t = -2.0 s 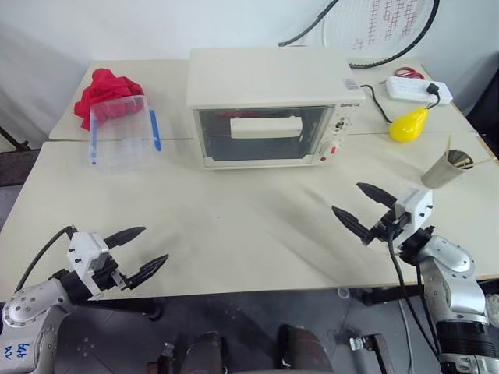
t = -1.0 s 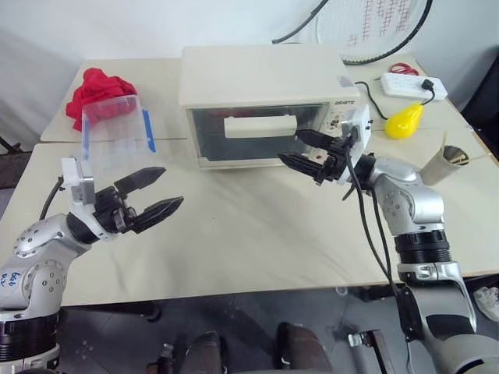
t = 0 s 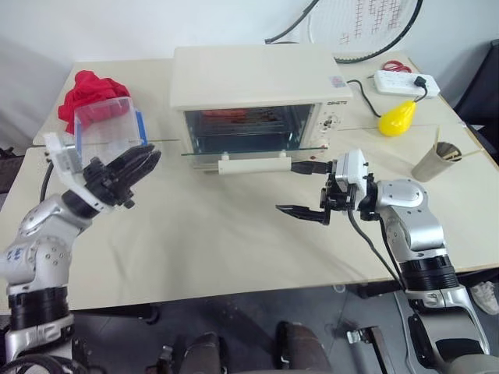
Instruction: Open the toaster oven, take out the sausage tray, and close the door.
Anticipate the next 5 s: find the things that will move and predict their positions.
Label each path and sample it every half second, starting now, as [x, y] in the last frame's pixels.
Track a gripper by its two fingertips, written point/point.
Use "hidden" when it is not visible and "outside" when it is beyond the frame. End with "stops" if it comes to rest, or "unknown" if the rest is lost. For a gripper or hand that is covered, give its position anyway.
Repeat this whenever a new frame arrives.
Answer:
glass oven door with white handle: [252, 158] [254, 167] [258, 187] [254, 194] [253, 195] [244, 197] [242, 197] stops
metal baking tray: [242, 118] [245, 118] [251, 118] [245, 118] [244, 118] [235, 118] [233, 118] [232, 118] [233, 124] [235, 137] [237, 150]
red sausage: [225, 113] [227, 113] [233, 113] [227, 113] [225, 113] [217, 114] [215, 113] [213, 113] [215, 119] [217, 133] [219, 146]
left gripper: [154, 145]/[161, 152] [198, 148]/[199, 150] [224, 181]/[224, 183] [221, 196]/[223, 200] [165, 178]/[191, 202] [162, 177]/[188, 199] [171, 161]/[195, 185] [177, 127]/[201, 148] [179, 117]/[203, 135] [180, 120]/[203, 137] [181, 122]/[203, 139]
right gripper: [284, 166]/[276, 206] [300, 178]/[289, 217] [337, 202]/[319, 234] [328, 148]/[302, 184] [271, 118]/[251, 148] [249, 116]/[245, 140] [247, 126]/[245, 135] [246, 129]/[246, 133] [248, 137]/[248, 141] [250, 153]/[251, 157] [253, 169]/[253, 173]

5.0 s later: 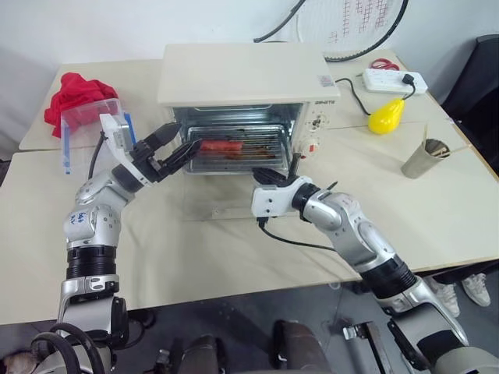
glass oven door with white handle: [240, 194] [247, 193] [247, 193] [251, 192] [253, 192] [253, 192] [253, 192] [254, 192] [256, 191] [257, 188] [258, 169]
metal baking tray: [237, 150] [242, 161] [244, 169] [232, 189] [228, 193] [228, 195] [222, 197] [194, 199] [147, 211] [110, 210] [116, 202]
red sausage: [219, 146] [223, 157] [222, 165] [209, 188] [203, 191] [203, 195] [197, 199] [172, 205] [131, 223] [97, 229] [103, 219]
left gripper: [181, 122]/[203, 139] [176, 125]/[196, 139] [171, 146]/[175, 146] [188, 167]/[184, 185] [191, 170]/[185, 183] [190, 184]/[189, 188] [183, 189]/[182, 193] [153, 198]/[154, 202] [110, 223]/[112, 225] [76, 235]/[78, 237] [81, 224]/[84, 227]
right gripper: [253, 169]/[253, 173] [258, 183]/[260, 188] [260, 190]/[261, 194] [255, 206]/[257, 211] [251, 208]/[254, 213] [253, 207]/[256, 215] [265, 194]/[264, 218] [300, 181]/[293, 210] [325, 193]/[321, 203] [318, 207]/[318, 210] [315, 178]/[315, 182]

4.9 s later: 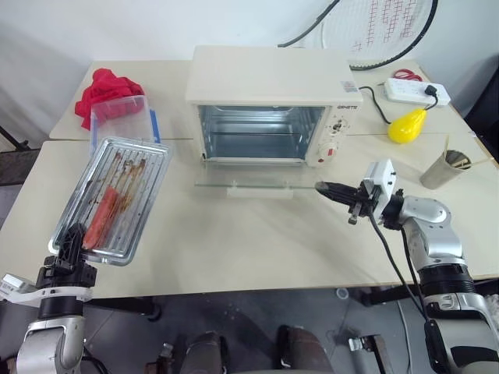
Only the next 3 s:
glass oven door with white handle: [257, 176] [262, 141] [265, 135] [271, 134] [268, 133] stops
metal baking tray: [113, 199] [126, 210] [190, 221] [254, 223] [285, 228] [281, 231] [279, 233]
red sausage: [101, 217] [113, 226] [168, 226] [229, 220] [264, 221] [261, 226] [258, 230]
left gripper: [79, 223]/[81, 226] [91, 230]/[93, 232] [151, 220]/[152, 224] [218, 207]/[217, 211] [256, 205]/[254, 208] [239, 204]/[239, 213] [174, 203]/[186, 226]
right gripper: [316, 184]/[316, 188] [313, 155]/[313, 159] [345, 185]/[334, 213] [373, 218]/[357, 253] [380, 229]/[360, 266] [381, 226]/[361, 262] [387, 224]/[368, 257]

